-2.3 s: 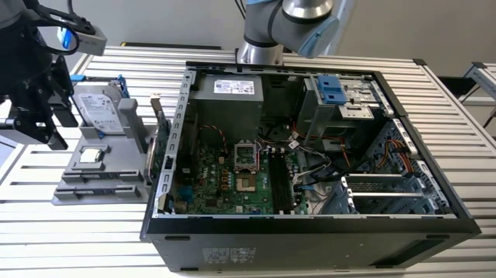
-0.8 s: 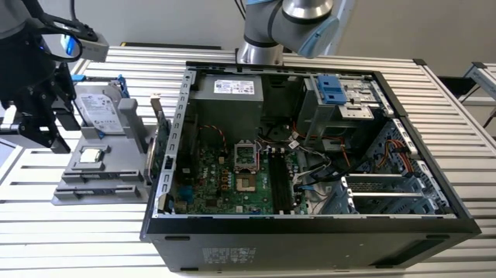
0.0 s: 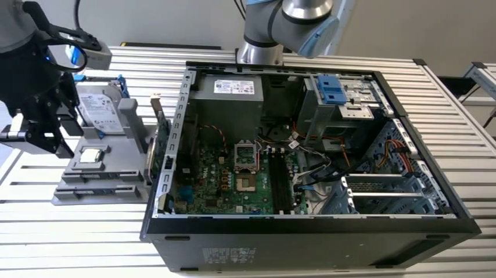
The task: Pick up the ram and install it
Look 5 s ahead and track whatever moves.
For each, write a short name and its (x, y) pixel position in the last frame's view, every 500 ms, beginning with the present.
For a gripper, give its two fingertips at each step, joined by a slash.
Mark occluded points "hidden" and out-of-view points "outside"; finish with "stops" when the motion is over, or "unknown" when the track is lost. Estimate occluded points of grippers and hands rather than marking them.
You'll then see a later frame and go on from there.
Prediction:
gripper: (79, 121)/(59, 165) (80, 124)/(61, 167) (82, 126)/(63, 169) (83, 128)/(65, 171) (84, 130)/(66, 173) (85, 132)/(68, 175) (86, 134)/(69, 177) (88, 135)/(71, 178) stops

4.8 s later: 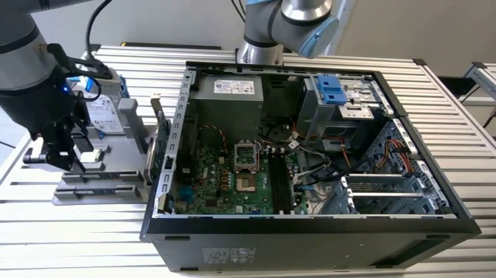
gripper: (89, 137)/(72, 180) (90, 139)/(74, 182) (90, 142)/(74, 184) (90, 144)/(74, 187) (90, 147)/(74, 190) (91, 150)/(75, 193) (92, 152)/(77, 195) (93, 154)/(79, 197) (94, 156)/(80, 198) (95, 158)/(82, 200) (96, 159)/(83, 201)

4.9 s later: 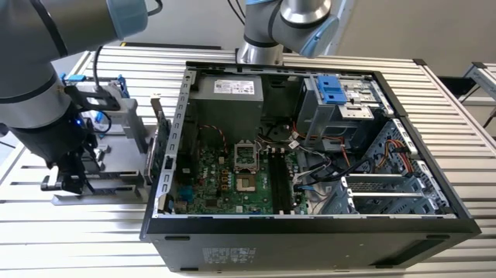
gripper: (96, 159)/(83, 201) (97, 161)/(84, 203) (98, 162)/(86, 204) (99, 164)/(87, 206) (100, 166)/(89, 207) (100, 167)/(90, 209) stops

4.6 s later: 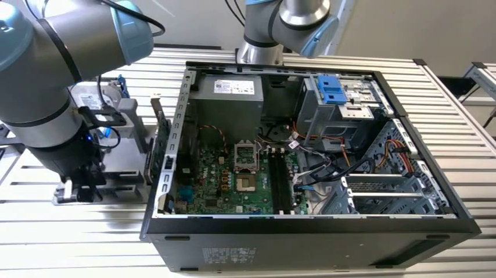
gripper: (101, 170)/(92, 211) (101, 170)/(92, 211) (101, 170)/(93, 211) (101, 170)/(93, 211) (100, 193)/(100, 193) stops

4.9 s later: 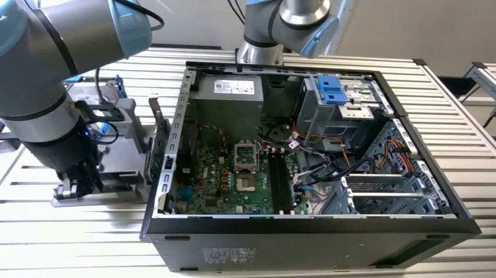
RAM stick: (94, 190) (93, 189) (92, 188) (91, 187) (90, 186) (90, 185) (89, 184) (88, 182) (87, 181) stops
gripper: (97, 190)/(97, 190) (97, 189)/(97, 189) (96, 188)/(96, 188) (95, 188)/(95, 188) (95, 187)/(95, 187) (94, 186)/(94, 186) (93, 185)/(93, 185) (93, 184)/(93, 184) (92, 183)/(92, 183) stops

